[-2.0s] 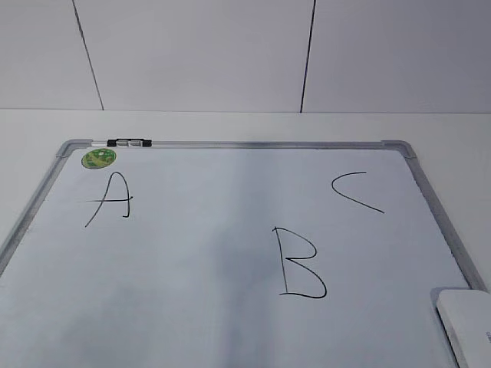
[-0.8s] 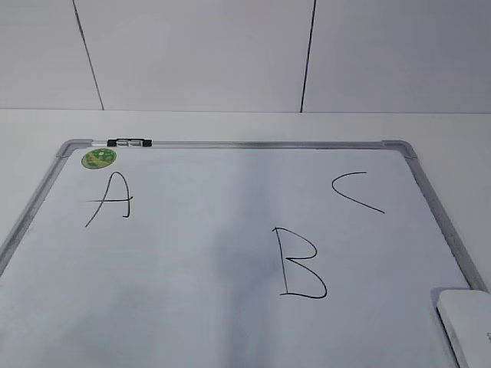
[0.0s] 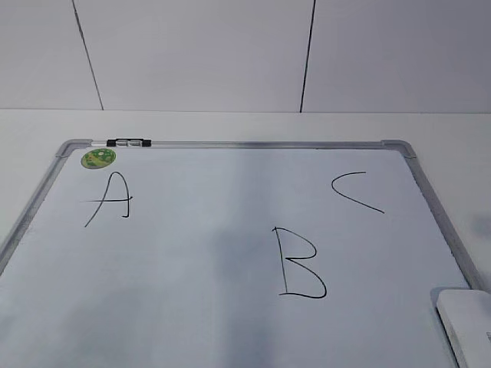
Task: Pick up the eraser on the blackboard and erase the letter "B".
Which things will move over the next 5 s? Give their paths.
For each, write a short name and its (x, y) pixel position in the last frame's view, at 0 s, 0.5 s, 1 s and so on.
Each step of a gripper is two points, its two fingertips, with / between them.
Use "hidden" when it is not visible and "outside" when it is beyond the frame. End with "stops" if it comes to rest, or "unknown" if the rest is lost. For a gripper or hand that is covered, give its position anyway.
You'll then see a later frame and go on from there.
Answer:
left gripper: outside outside outside outside (0, 218)/(0, 218) (0, 220)/(0, 220) (3, 222)/(0, 223) (10, 236)/(0, 236) (12, 241)/(1, 241) (13, 246)/(2, 245) (11, 246)/(2, 245)

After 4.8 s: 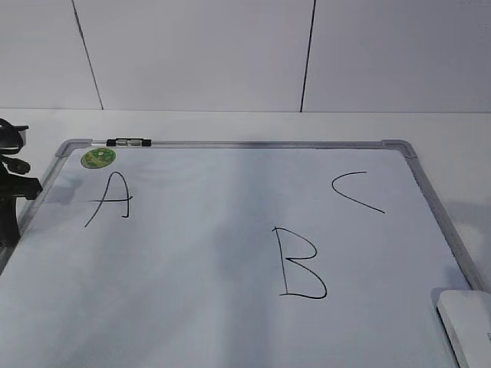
right gripper: outside outside outside outside outside (481, 349)/(489, 338) (461, 350)/(489, 337) (453, 350)/(489, 337) (453, 356)/(489, 342) (458, 362)/(489, 347) (464, 362)/(489, 347)

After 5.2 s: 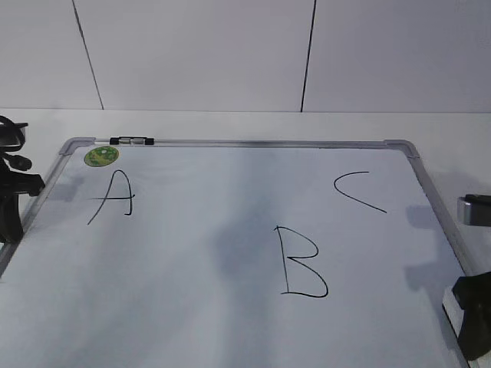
white rectangular eraser: (484, 335) (459, 260) (385, 264) (334, 286) (275, 308) (300, 270) (346, 241) (340, 235) (324, 232) (309, 229) (304, 202)
right gripper: (468, 360)/(489, 344) (435, 267)/(487, 254) (356, 270)/(418, 254) (306, 291)/(363, 272) (246, 315)/(303, 291) (273, 276)/(327, 257) (319, 246)/(372, 234) (314, 240)/(366, 229) (299, 238)/(351, 227) (284, 234)/(335, 224) (280, 205)/(331, 195)

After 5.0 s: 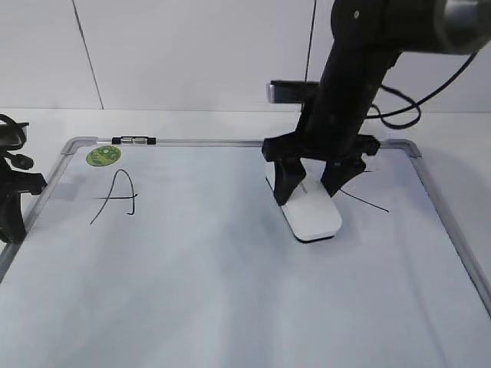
white rectangular eraser: (304, 202) (376, 175) (457, 209) (445, 225) (444, 227) (443, 233) stops
right gripper: (280, 205)/(331, 195) (350, 171)/(407, 167) (429, 208)/(489, 212) (419, 225)/(477, 227) (418, 226)/(476, 230) (417, 231)/(473, 235) (417, 223)/(471, 229) (417, 200)/(470, 209) (419, 162)/(468, 175) outside outside

